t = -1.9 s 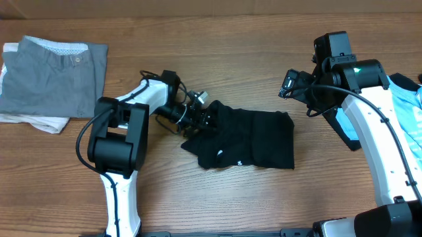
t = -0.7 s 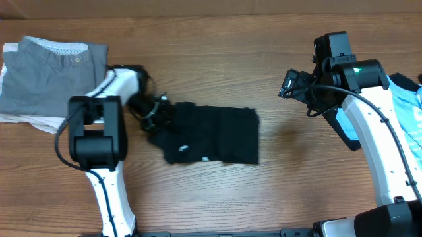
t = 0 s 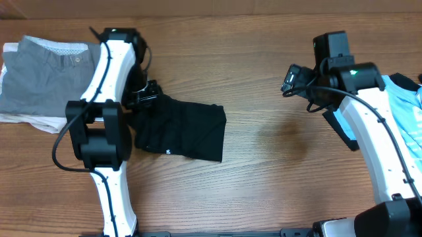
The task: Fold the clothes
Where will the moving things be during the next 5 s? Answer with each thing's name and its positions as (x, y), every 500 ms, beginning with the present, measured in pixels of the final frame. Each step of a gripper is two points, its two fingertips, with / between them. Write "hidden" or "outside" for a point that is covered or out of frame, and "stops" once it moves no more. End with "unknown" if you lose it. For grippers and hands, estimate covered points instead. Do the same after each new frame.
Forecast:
black garment: (177, 128) (189, 130) (206, 134) (211, 134) (216, 135) (219, 136) (221, 134) (221, 133) stops
robot's left gripper: (149, 116)/(149, 116) (174, 116)/(174, 116) (202, 117)/(206, 116) (210, 116)/(210, 116) (218, 116)/(218, 116) (221, 117)/(222, 117) (234, 129)/(242, 130) (237, 129)/(250, 131) (242, 109)/(263, 114) (167, 80)/(200, 75) (144, 79)/(177, 71)
robot's right gripper: (286, 86)/(318, 97) (278, 112)/(287, 116) (252, 133)/(258, 135) (250, 141)/(253, 142) (246, 142)/(249, 143) (243, 146)/(246, 147) (243, 143)/(246, 145) (256, 135)/(259, 138) (281, 129)/(284, 131) (269, 118)/(283, 126) (243, 136)/(261, 141)

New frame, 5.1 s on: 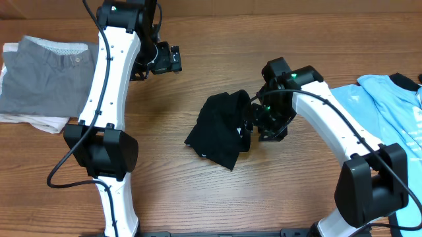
robot's right gripper: (242, 135)/(259, 140) (243, 143)/(257, 148) (254, 156)/(254, 156) (253, 154)/(254, 154) (241, 168)/(242, 169) (247, 142)/(274, 152) (246, 132)/(264, 137) (251, 139)/(257, 141) (263, 147)/(263, 147) (244, 129)/(267, 136) (258, 136)/(279, 143)

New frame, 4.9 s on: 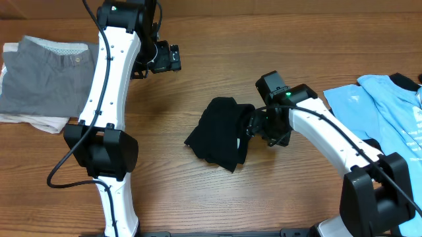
black garment: (222, 133) (222, 133) (222, 133) (226, 135) (232, 137) (237, 140) (237, 140) (237, 140) (236, 141) (233, 146) (233, 147)
robot's right gripper: (251, 135)/(272, 141) (252, 117)/(273, 124) (240, 125)/(255, 129) (255, 135)/(255, 135) (265, 151)/(270, 152) (268, 131)/(302, 140) (232, 137)/(260, 138) (231, 143)/(246, 143) (233, 150)/(233, 150) (228, 163)/(229, 163) (247, 174)/(255, 175)

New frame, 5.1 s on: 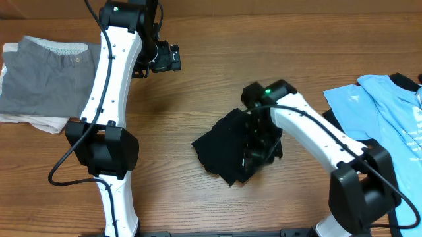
robot's left gripper: (143, 77)/(175, 69) (143, 77)/(175, 69) (143, 77)/(175, 69) (143, 77)/(175, 69) (143, 76)/(175, 69) (141, 76)/(174, 69) (140, 77)/(172, 69) (144, 73)/(177, 67) (178, 99)/(202, 95) (191, 115)/(210, 109) (209, 125)/(229, 122)
robot's right gripper: (246, 167)/(255, 168) (222, 121)/(233, 124) (213, 142)/(215, 143) (237, 133)/(238, 135) (218, 136)/(222, 138) (203, 159)/(209, 161) (209, 174)/(214, 177) (219, 127)/(251, 133) (260, 101)/(291, 113) (271, 93)/(303, 107) (270, 90)/(302, 104)

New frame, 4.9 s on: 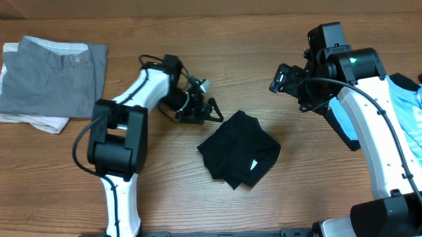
black garment: (239, 150) (239, 150) (239, 151) (240, 127) (196, 81) (157, 55) (117, 37) (90, 36) (70, 39) (59, 40) (54, 36)
robot's left gripper: (204, 123)/(224, 119) (223, 133)/(239, 126) (228, 133)/(230, 132) (231, 115)/(232, 114) (176, 69)/(177, 69) (135, 53)/(136, 52) (95, 26)/(96, 25) (64, 35)/(64, 34) (45, 35)/(45, 34) (35, 37)/(35, 35) (27, 29)/(27, 28)
robot's right gripper: (271, 90)/(302, 104) (271, 90)/(302, 104) (271, 90)/(302, 104) (271, 91)/(302, 105) (271, 93)/(303, 107) (271, 95)/(303, 108) (271, 95)/(303, 109) stops

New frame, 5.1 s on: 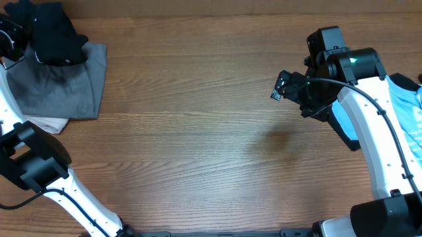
black garment: (53, 35) (51, 51) (49, 63) (47, 71) (45, 77) stops
robot's left gripper: (27, 29)/(28, 27) (29, 54)/(29, 52) (15, 72)/(16, 70) (34, 112)/(45, 85) (29, 117)/(41, 89) (13, 84)/(13, 83) (28, 58)/(28, 58) (47, 62)/(47, 62) outside (8, 85)/(8, 85) (10, 84)/(10, 84)

